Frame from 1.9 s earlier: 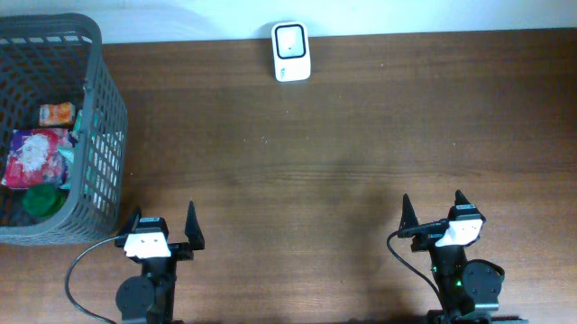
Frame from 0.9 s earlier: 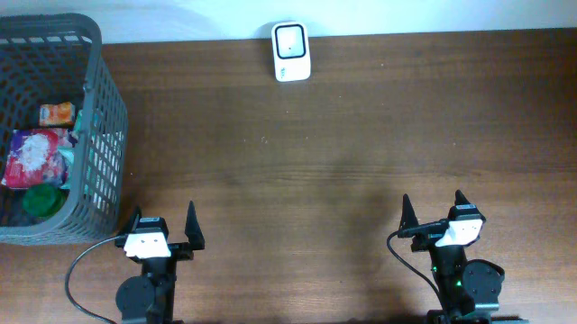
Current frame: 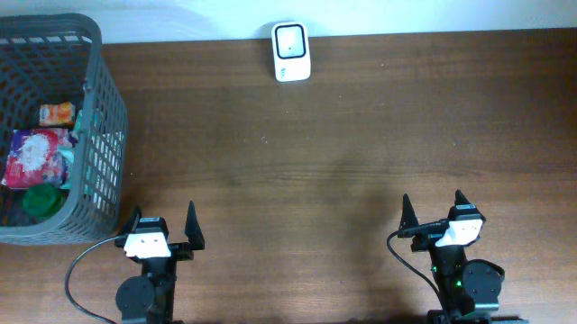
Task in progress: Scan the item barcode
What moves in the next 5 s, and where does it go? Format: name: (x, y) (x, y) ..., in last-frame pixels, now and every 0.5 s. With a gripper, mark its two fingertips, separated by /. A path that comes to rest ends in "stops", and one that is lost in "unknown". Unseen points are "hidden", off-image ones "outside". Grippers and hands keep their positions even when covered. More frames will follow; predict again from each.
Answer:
red and purple packet: (35, 158) (35, 158) (35, 158) (35, 158) (35, 158) (35, 158) (35, 158) (38, 158) (29, 107) (9, 22) (176, 42)
robot's left gripper: (140, 207)/(189, 204) (142, 206)/(190, 204) (126, 204)/(198, 224) (21, 43)/(102, 44) outside/(8, 81) outside/(45, 139) (32, 166)/(72, 168) (39, 172)/(62, 174) (43, 140)/(43, 140) outside (214, 29)/(214, 29)

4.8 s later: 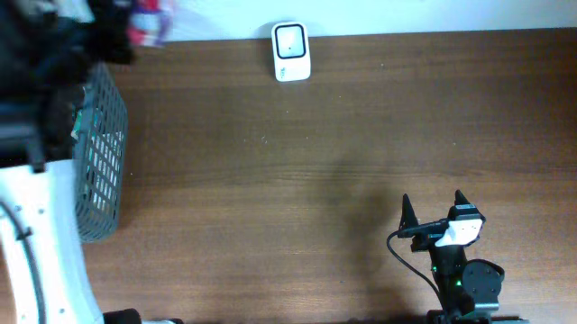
red and purple packet: (146, 18) (220, 78) (295, 138) stops
teal pouch: hidden hidden (68, 168) (68, 168) (68, 168) (68, 168) (68, 168) (47, 107) (60, 62) (211, 83) (260, 152)
robot's left gripper: outside (268, 91)/(268, 91) (272, 101)/(302, 105) (45, 60)/(100, 38) (6, 133)/(49, 110) (44, 153)/(79, 141) (60, 173)/(87, 166) (68, 167)/(69, 167) (36, 41)/(37, 40) (212, 87)/(213, 87) (257, 152)/(258, 152)

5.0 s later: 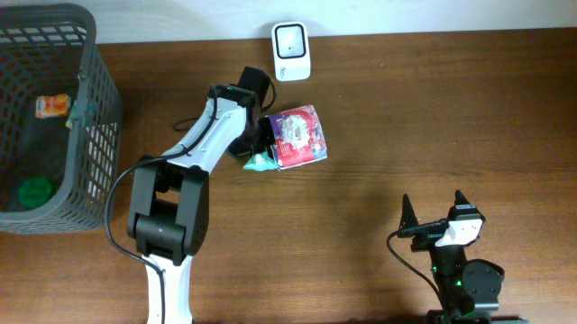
red and purple packet: (297, 137) (311, 136) (317, 135) stops
teal pouch: (261, 152) (271, 137) (271, 139) (266, 142) stops
white tube with gold cap: (99, 159) (99, 159) (99, 159) (99, 159) (99, 159) (99, 159) (98, 159) (79, 125) (94, 86) (171, 85) (225, 112)
robot's left gripper: (258, 152)/(258, 151) (274, 132)/(275, 132) (266, 142)/(269, 142) (240, 120)/(272, 116) outside/(48, 20) (25, 137)/(69, 115) (66, 163)/(102, 151) (93, 172)/(95, 172) (39, 47)/(40, 46) (122, 37)/(124, 37) (232, 139)/(233, 139)

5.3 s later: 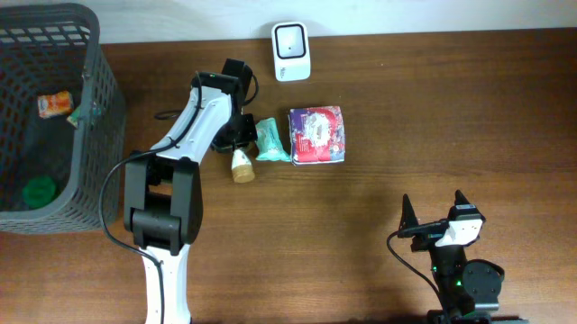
small teal tissue pack: (84, 114) (84, 114) (84, 114) (84, 114) (84, 114) (84, 114) hidden hidden (76, 40) (262, 96) (288, 107)
robot's left gripper: (236, 151)/(240, 150) (233, 139)/(250, 140) (112, 55)/(154, 44) outside (11, 101)/(55, 95) (54, 105)/(86, 106) (85, 107)/(108, 110) (89, 107)/(89, 107) (67, 7)/(67, 7) (267, 96)/(267, 96) (284, 92)/(284, 92)

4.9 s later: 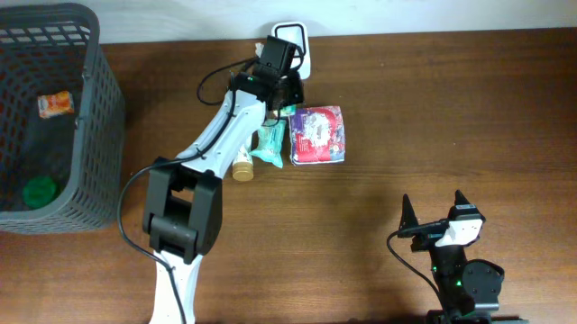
robot's left gripper: (289, 91)/(289, 91) (292, 106)/(297, 105) (220, 60)/(261, 44) outside (27, 120)/(45, 89) (49, 135)/(62, 105) (52, 124)/(59, 108) (63, 119)/(64, 119) (7, 94)/(8, 92) (9, 107)/(25, 76) (42, 119)/(58, 92)

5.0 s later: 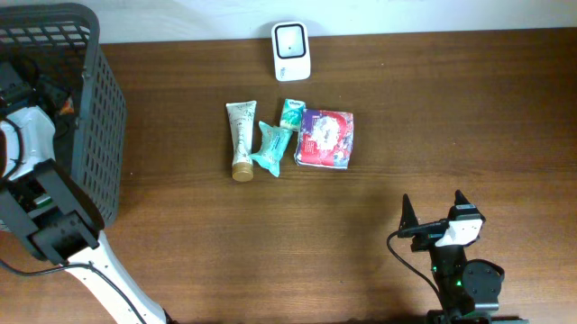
small orange tissue pack: (57, 104) (59, 105) (63, 110) (141, 106) (219, 103) (266, 104) stops
jar with green lid: (40, 192) (40, 192) (40, 192) (40, 192) (40, 192) (40, 192) (40, 192) (40, 192) (40, 192) (44, 187) (47, 182)
robot's left gripper: (42, 119)/(58, 92) (50, 122)/(61, 101) (57, 116)/(57, 116) outside (263, 79)/(263, 79) (254, 104)/(263, 103) (160, 25)/(212, 8) outside/(8, 97) (15, 195)/(40, 155) (35, 214)/(55, 176) (47, 201)/(61, 167)

